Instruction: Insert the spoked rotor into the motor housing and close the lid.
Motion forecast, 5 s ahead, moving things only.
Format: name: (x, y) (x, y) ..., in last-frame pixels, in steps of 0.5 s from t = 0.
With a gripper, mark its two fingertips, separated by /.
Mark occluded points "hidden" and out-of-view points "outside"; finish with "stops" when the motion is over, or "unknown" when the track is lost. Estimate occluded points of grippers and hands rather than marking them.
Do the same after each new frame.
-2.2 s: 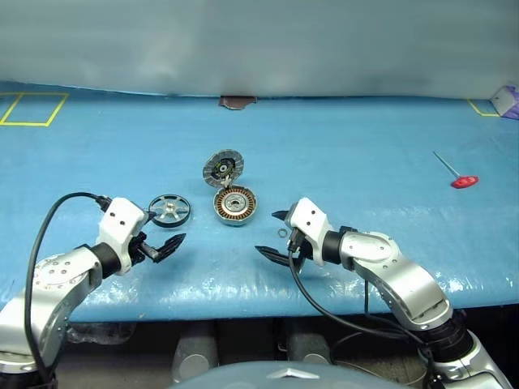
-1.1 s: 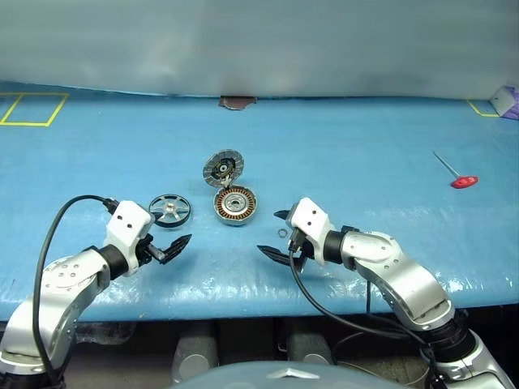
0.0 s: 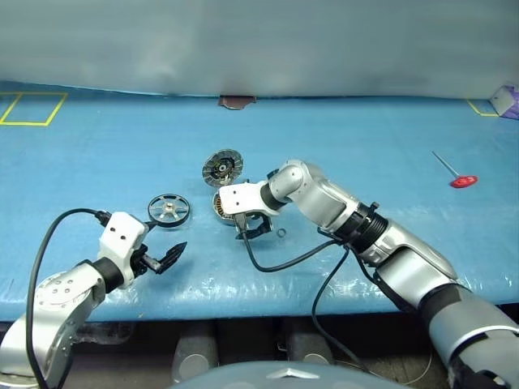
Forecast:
motor housing with copper coils: (235, 205) (234, 205) (234, 205) (233, 208) (229, 218) (227, 227) stops
round metal motor lid: (223, 168) (222, 168) (221, 168) (220, 170) (216, 180) (213, 189) stops
left gripper: (158, 221)/(187, 241) (158, 221)/(187, 241) (158, 220)/(187, 241) (159, 220)/(188, 240) (158, 221)/(188, 240) (159, 221)/(189, 241) (160, 222)/(189, 241) (161, 222)/(190, 241) (163, 223)/(192, 244) (167, 223)/(195, 243) (170, 222)/(199, 243)
right gripper: (238, 195)/(235, 237) (242, 188)/(238, 232) (244, 185)/(239, 229) (242, 192)/(236, 230) (239, 203)/(234, 236) (238, 206)/(231, 239) (242, 194)/(232, 225) (246, 181)/(232, 211) (272, 189)/(254, 208) (275, 207)/(262, 220) (278, 226)/(270, 233)

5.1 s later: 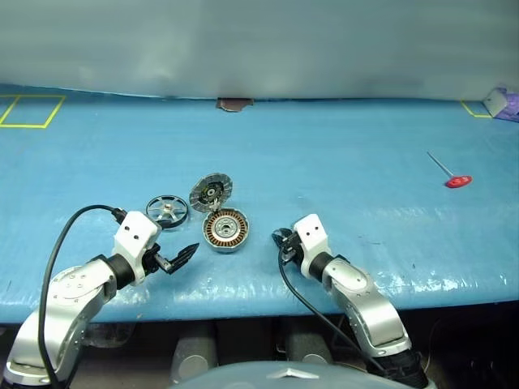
small metal washer: (279, 233) (257, 232) (233, 229) (225, 229) stops
left gripper: (171, 222)/(200, 243) (170, 223)/(199, 244) (169, 225)/(198, 245) (169, 225)/(198, 246) (169, 226)/(198, 246) (170, 226)/(199, 246) (170, 227)/(199, 247) (170, 227)/(199, 247) (170, 225)/(199, 246) (154, 207)/(181, 231) (157, 187)/(175, 206)
right gripper: (278, 229)/(272, 235) (256, 225)/(250, 231) (233, 222)/(226, 230) (226, 220)/(218, 229) (229, 216)/(220, 227) (227, 219)/(221, 226) (225, 222)/(221, 225) (227, 220)/(223, 224) (227, 220)/(223, 224) (235, 216)/(231, 220) (242, 212)/(239, 216)

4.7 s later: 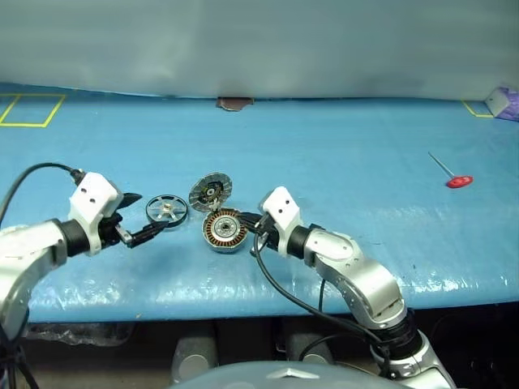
spoked rotor: (166, 211) (164, 212) (165, 212) (165, 212) (163, 216) (161, 220) (146, 225) (189, 222) (211, 217) (219, 218) (218, 221)
left gripper: (143, 196)/(169, 222) (166, 182)/(178, 196) (170, 195)/(176, 210) (170, 200)/(177, 215) (167, 203)/(175, 218) (165, 207)/(172, 219) (148, 212)/(152, 227) (187, 211)/(188, 226) (209, 207)/(212, 220) (218, 209)/(222, 222) (218, 211)/(221, 224)
right gripper: (240, 212)/(237, 216) (243, 212)/(240, 216) (245, 212)/(242, 216) (246, 212)/(242, 215) (247, 212)/(243, 216) (247, 212)/(243, 216) (248, 214)/(246, 217) (253, 217)/(251, 220) (259, 221)/(256, 225) (262, 225)/(259, 228) (261, 236)/(259, 239)

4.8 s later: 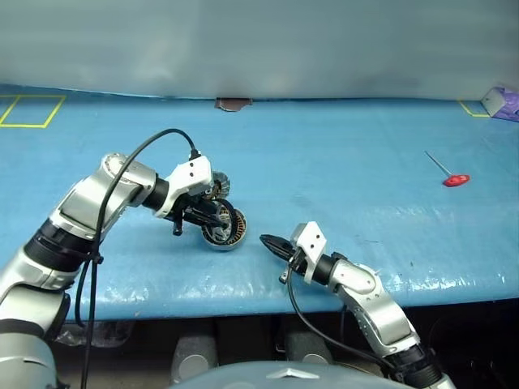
left gripper: (219, 211)/(223, 224) (215, 211)/(219, 224) (214, 212)/(217, 225) (213, 214)/(217, 227) (220, 211)/(218, 236) (227, 206)/(227, 234) (218, 229)/(220, 245) (194, 247)/(198, 252) (179, 244)/(183, 248) (158, 205)/(161, 208) (193, 175)/(195, 178)
right gripper: (262, 234)/(259, 237) (260, 238)/(258, 241) (259, 240)/(257, 243) (259, 240)/(257, 243) (260, 240)/(258, 243) (264, 239)/(261, 242) (261, 215)/(258, 219) (239, 214)/(235, 218) (222, 219)/(218, 222) (238, 222)/(235, 226) (256, 236)/(253, 239)

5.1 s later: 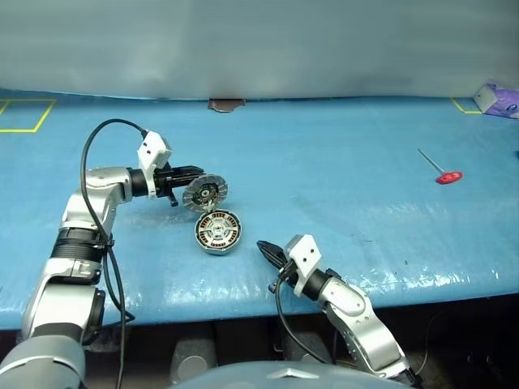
round metal motor lid: (204, 194) (212, 213) (218, 225) (219, 227) (220, 228) (219, 228) (217, 230) (216, 231) stops
left gripper: (204, 169)/(205, 173) (221, 197)/(222, 202) (227, 221)/(227, 226) (221, 223)/(223, 230) (197, 230)/(201, 235) (188, 242)/(194, 246) stops
right gripper: (259, 240)/(257, 242) (259, 235)/(257, 238) (265, 234)/(262, 237) (266, 203)/(249, 217) (236, 187)/(212, 215) (220, 208)/(200, 237) (221, 212)/(204, 235) (218, 213)/(203, 237) (215, 214)/(201, 240) stops

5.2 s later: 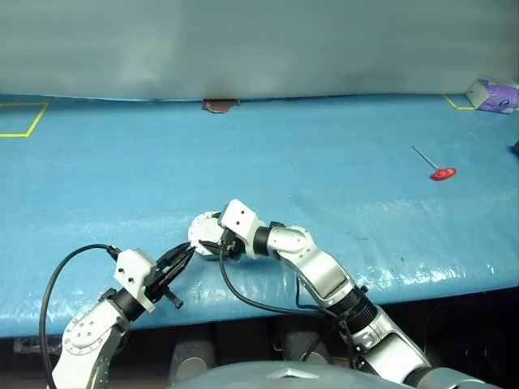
left gripper: (191, 242)/(195, 246) (178, 204)/(182, 207) (191, 213)/(195, 216) (199, 219)/(202, 223) (200, 218)/(203, 222) (205, 217)/(208, 221) stops
right gripper: (212, 216)/(199, 241) (212, 216)/(199, 241) (213, 215)/(199, 240) (214, 215)/(200, 240) (214, 215)/(200, 240) (225, 211)/(206, 242) (269, 229)/(249, 255) (255, 235)/(251, 237) (243, 220)/(239, 223) (234, 214)/(230, 216) (231, 212)/(227, 215)

